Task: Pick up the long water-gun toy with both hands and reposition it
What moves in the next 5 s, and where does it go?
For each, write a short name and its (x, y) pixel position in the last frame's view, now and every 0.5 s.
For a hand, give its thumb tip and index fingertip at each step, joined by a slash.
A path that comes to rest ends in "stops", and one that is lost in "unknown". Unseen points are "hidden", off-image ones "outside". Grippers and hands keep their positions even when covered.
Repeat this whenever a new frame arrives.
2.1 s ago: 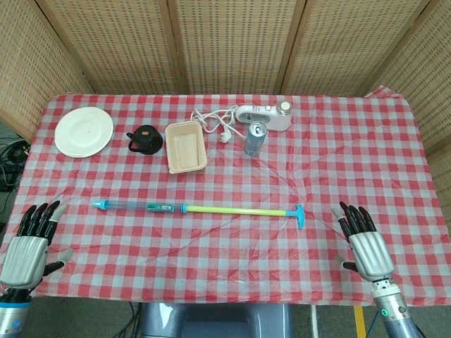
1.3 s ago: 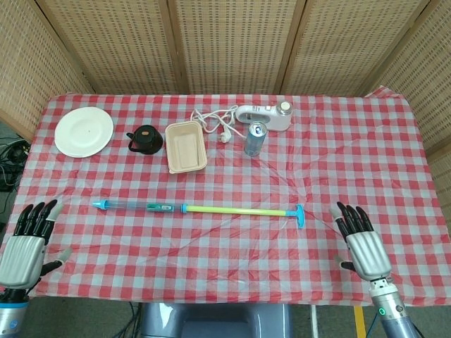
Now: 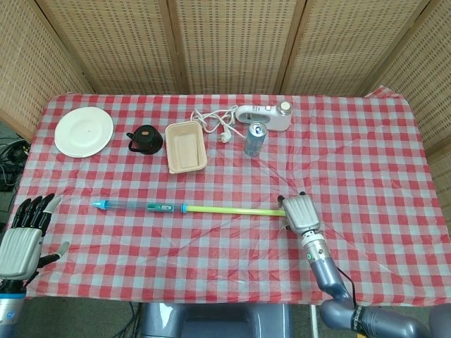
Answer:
blue and green water-gun toy: (199, 209) (199, 209) (199, 210) (194, 210) (190, 205) (188, 190) (188, 177) (189, 176) (190, 177) stops
left robot hand: (68, 242)/(60, 197) (68, 242)/(61, 196) (68, 242)/(61, 196) (68, 239)/(60, 194) (73, 228)/(68, 181) (80, 216)/(77, 168) (82, 202)/(82, 160) (80, 187)/(83, 157) (75, 180)/(80, 157) stops
right robot hand: (283, 225)/(279, 206) (285, 223)/(282, 208) (286, 221)/(285, 210) (283, 218)/(282, 207) (279, 209)/(279, 200) (278, 200)/(277, 191) (276, 195)/(277, 185) (279, 193)/(280, 184) (282, 193)/(282, 185) (284, 195)/(284, 186) (285, 195)/(285, 187)

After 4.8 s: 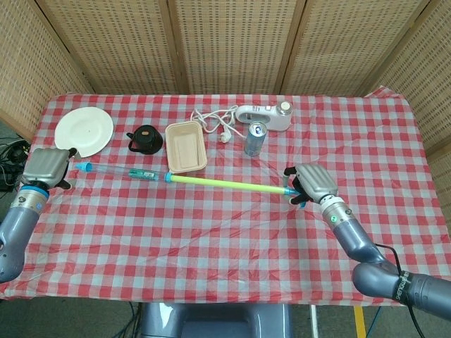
blue and green water-gun toy: (191, 180) (189, 182) (188, 184) (185, 186) (187, 187) (190, 188) (197, 191) (203, 194) (203, 198) (202, 200) (199, 202)
left robot hand: (75, 180)/(80, 160) (76, 180)/(81, 160) (80, 179)/(84, 162) (84, 176)/(88, 166) (86, 179)/(90, 169) (94, 182)/(98, 170) (111, 185)/(115, 174) (127, 189)/(130, 178) (136, 192)/(139, 181) (141, 192)/(145, 181) (143, 193)/(146, 183)
right robot hand: (285, 195)/(285, 187) (285, 196)/(285, 188) (284, 198)/(283, 189) (282, 201)/(281, 192) (281, 201)/(281, 193) (278, 204)/(278, 195) (275, 205)/(274, 196) (271, 208)/(270, 199) (263, 213)/(262, 204) (256, 217)/(254, 207) (250, 219)/(248, 210)

